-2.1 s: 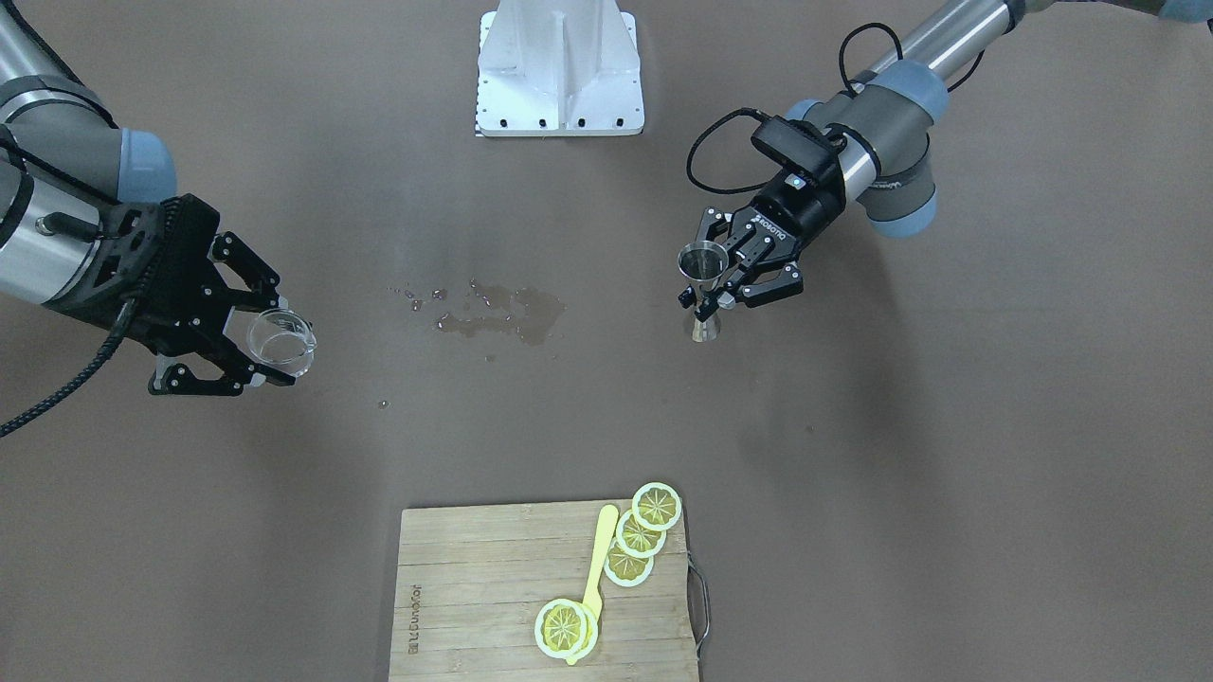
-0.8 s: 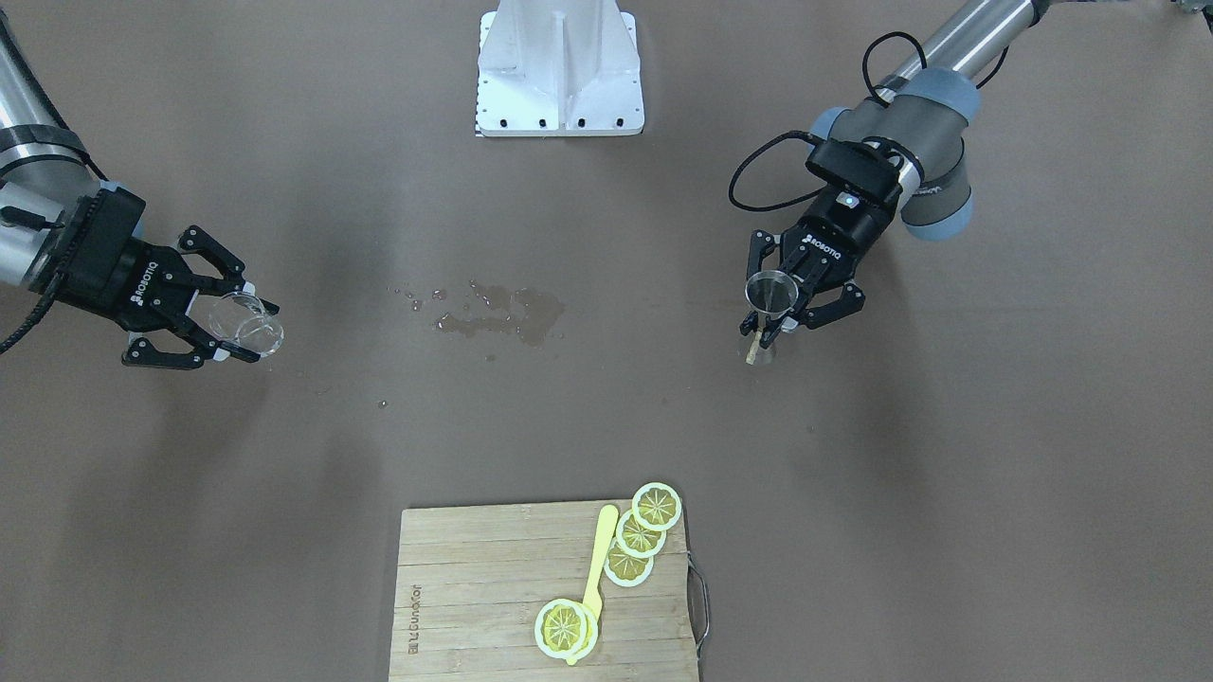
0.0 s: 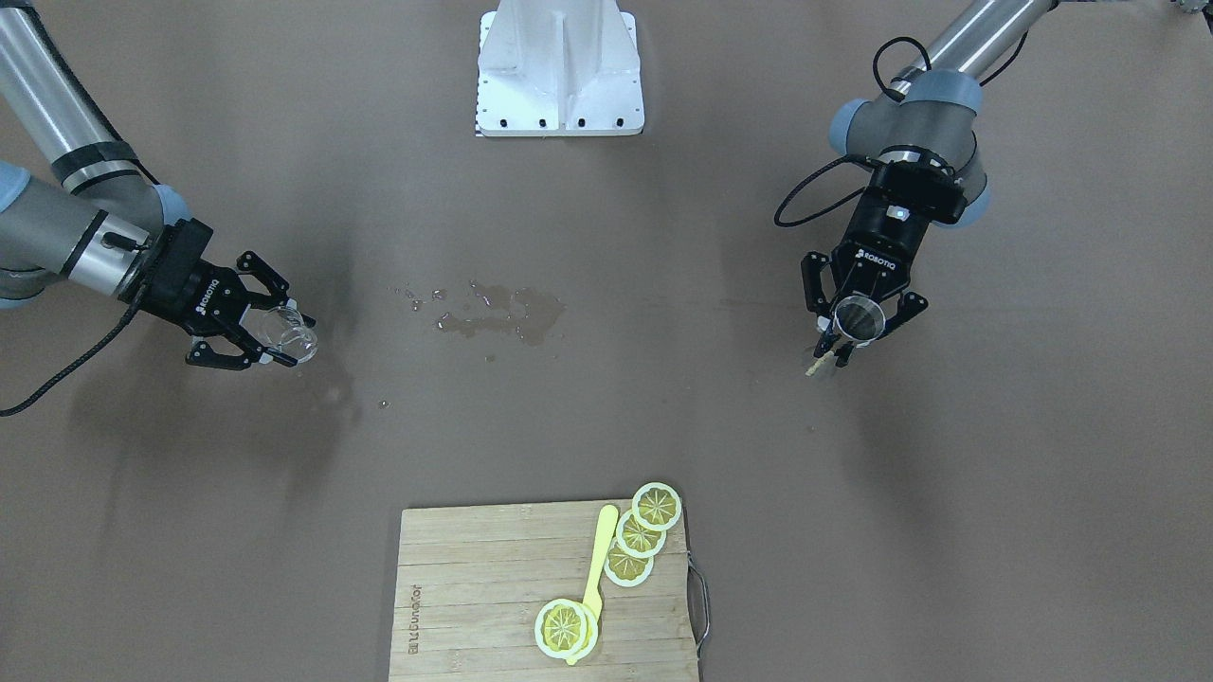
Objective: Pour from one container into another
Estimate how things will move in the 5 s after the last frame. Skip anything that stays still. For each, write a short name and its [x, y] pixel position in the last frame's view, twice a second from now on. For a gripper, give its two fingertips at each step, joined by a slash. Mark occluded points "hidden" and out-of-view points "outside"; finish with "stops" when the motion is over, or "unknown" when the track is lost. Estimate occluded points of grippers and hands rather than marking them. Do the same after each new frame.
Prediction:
small clear glass cup: [286, 341] [285, 352] [285, 362] [285, 365] [288, 359] [286, 365] stops
steel jigger: [847, 332] [891, 353] [935, 374] [946, 382] [923, 376] [912, 368] [904, 361] [903, 357] stops
robot's left gripper: [839, 364]/[821, 357] [886, 384]/[867, 380] [939, 404]/[922, 405] [965, 409]/[949, 413] [930, 399]/[915, 403] [911, 390]/[896, 393] [908, 384]/[893, 388] [908, 376]/[894, 381] stops
robot's right gripper: [310, 330]/[294, 363] [297, 355]/[279, 387] [298, 363]/[279, 394] [304, 352]/[287, 383] [308, 348]/[293, 379] [311, 341]/[289, 386] [309, 331]/[280, 391] [309, 333]/[279, 393] [290, 344]/[257, 407] [262, 351]/[224, 419] [242, 376]/[198, 450]

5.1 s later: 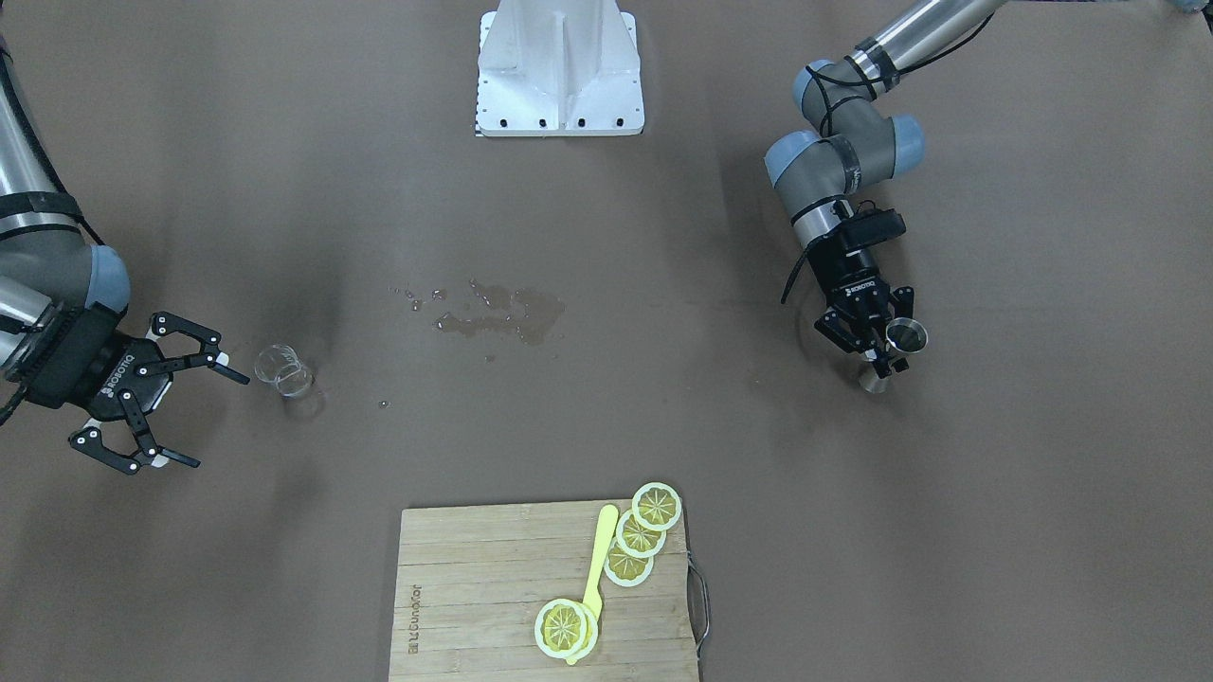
robot's left gripper: [901, 371]/[888, 376] [900, 370]/[886, 375] [900, 368]/[882, 374] [904, 363]/[876, 374] [917, 345]/[861, 363] [915, 317]/[854, 334] [921, 275]/[857, 288] [932, 251]/[863, 264] [935, 254]/[862, 261] [998, 284]/[907, 288] [1065, 330]/[970, 311]
robot's right gripper: [244, 386]/[197, 460] [222, 417]/[156, 479] [126, 427]/[42, 456] outside outside outside outside outside outside outside outside

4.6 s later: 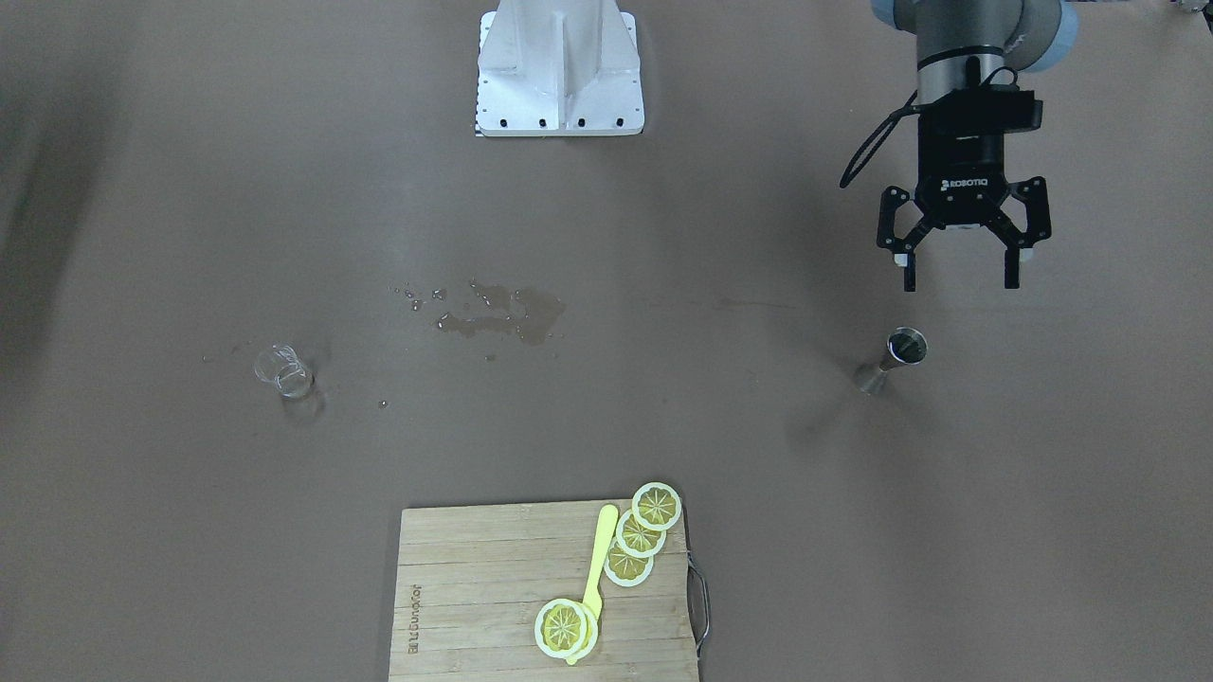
robot's left gripper: [1009, 291]/[916, 293] [1071, 335]/[979, 313] [1134, 336]/[1051, 314] [1193, 302]/[1121, 298] outside/[1208, 289] outside outside stops

